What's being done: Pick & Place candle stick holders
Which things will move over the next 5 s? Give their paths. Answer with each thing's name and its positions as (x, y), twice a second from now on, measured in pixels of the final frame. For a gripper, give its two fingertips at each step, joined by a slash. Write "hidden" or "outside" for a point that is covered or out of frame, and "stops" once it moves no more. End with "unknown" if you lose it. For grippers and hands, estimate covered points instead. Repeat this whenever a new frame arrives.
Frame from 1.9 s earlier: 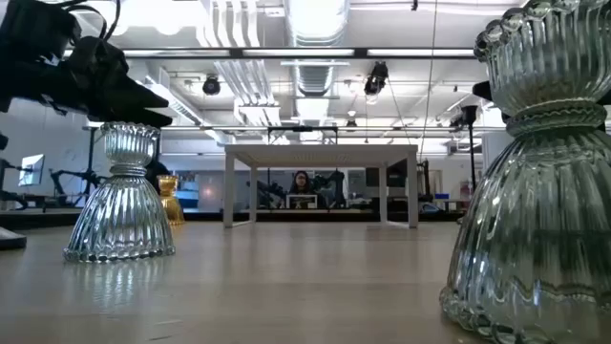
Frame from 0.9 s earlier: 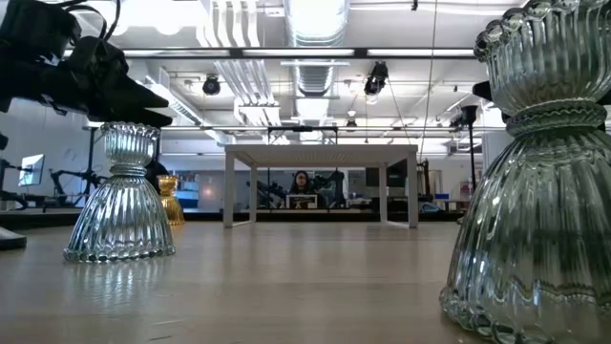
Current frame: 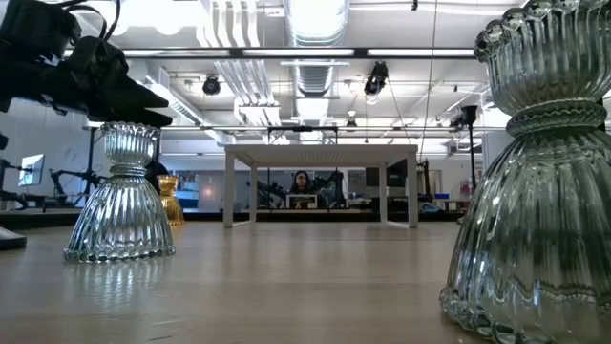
black metal candlestick holder: (472, 165) (472, 165) (472, 165) (472, 165) (472, 165) (472, 165) (472, 165) (472, 165) (466, 147) (438, 91) (410, 85)
robot's right gripper: (474, 41)/(474, 41) outside (483, 63)/(483, 63) (490, 122)/(490, 122) (486, 145)/(496, 146) (471, 148)/(489, 150) (461, 144)/(476, 146) (457, 160)/(470, 160) (454, 142)/(454, 142) (420, 78)/(420, 78) (375, 81)/(375, 81)

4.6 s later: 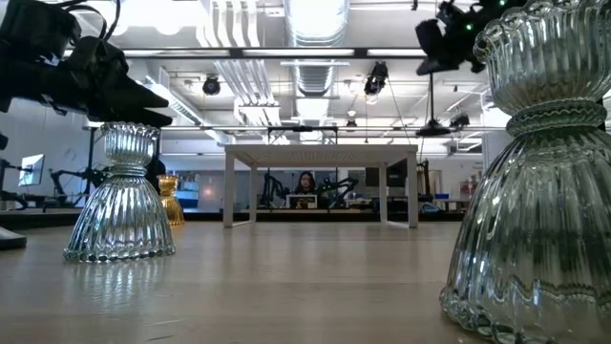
black metal candlestick holder: (432, 78) (404, 86) (377, 94) (369, 101) stops
robot's right gripper: (414, 72)/(414, 72) (368, 83)/(368, 83) (350, 87)/(350, 87) (358, 99)/(358, 100) (358, 102)/(358, 102) (358, 102)/(358, 102) (355, 98)/(358, 100) (355, 91)/(364, 97) (385, 76)/(392, 82) (421, 44)/(423, 54) (466, 25)/(462, 41)

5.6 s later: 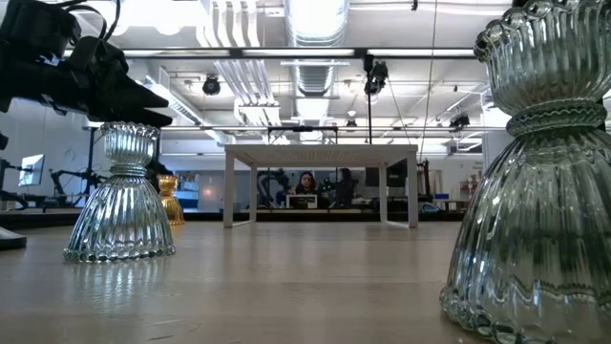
short black metal candlestick holder: hidden hidden hidden hidden hidden hidden (477, 117) (425, 66) (383, 68) (346, 86) (332, 97)
robot's right gripper: (543, 80)/(540, 92) (573, 155)/(571, 163) (552, 165)/(548, 178) (527, 146)/(519, 170) (513, 136)/(507, 157) (505, 140)/(505, 141) (472, 105)/(471, 106) (417, 45)/(417, 46) (354, 53)/(354, 53) (325, 73)/(325, 74) (328, 96)/(329, 96)

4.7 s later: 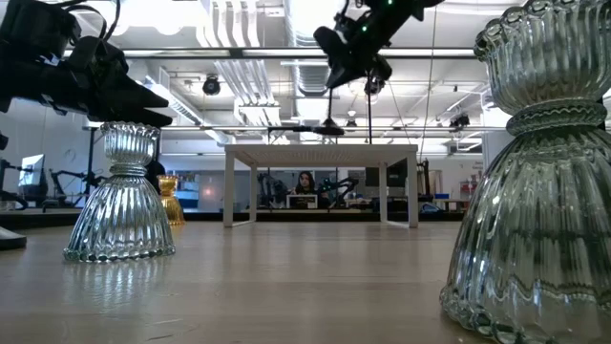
short black metal candlestick holder: (331, 94) (333, 99) (335, 105) (336, 111) stops
robot's right gripper: (330, 88)/(330, 88) (329, 102)/(329, 102) (331, 102)/(331, 102) (335, 111)/(336, 111) (334, 112)/(335, 112) (337, 113)/(338, 113) (338, 116)/(340, 117) (332, 115)/(345, 117) (363, 99)/(375, 102) (398, 28)/(403, 38) outside/(477, 8)

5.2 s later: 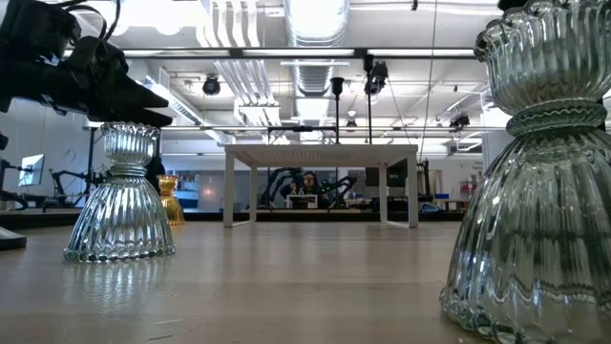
black metal candlestick holder: hidden hidden hidden hidden hidden hidden (488, 82) (420, 6) (356, 0) (312, 4) (291, 2)
robot's left gripper: (169, 131)/(167, 118) (169, 131)/(167, 118) (170, 130)/(168, 117) (170, 130)/(168, 116) (170, 130)/(168, 117) (169, 132)/(168, 116) (172, 125)/(171, 108) (181, 63)/(168, 40) (229, 35)/(212, 10) (288, 4)/outside outside
robot's right gripper: (520, 4)/(509, 24) outside/(598, 65) outside outside/(597, 46) (566, 27)/(564, 29) (525, 17)/(524, 17) (469, 7)/(469, 7) outside outside outside outside

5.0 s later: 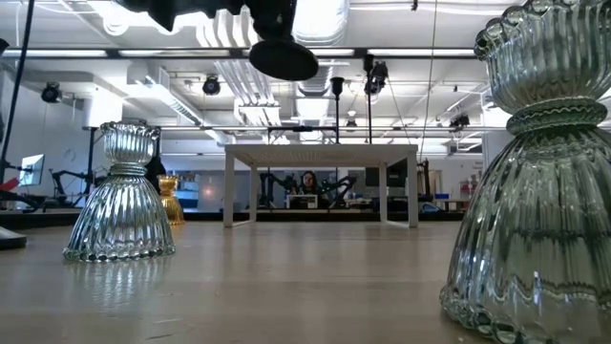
black metal candlestick holder: (291, 2) (295, 7) (295, 15) (280, 24) (260, 34) (261, 51) (269, 74) (269, 88) (270, 94) (271, 99) (271, 101)
robot's left gripper: outside outside outside outside (267, 12)/(267, 12) (268, 41)/(268, 41) (274, 74)/(274, 74) (273, 91)/(273, 91) (279, 100)/(279, 100) (275, 106)/(275, 106) (276, 106)/(276, 106)
robot's right gripper: outside outside outside outside (415, 4)/(408, 18) (428, 13)/(422, 23) (415, 41)/(411, 47) stops

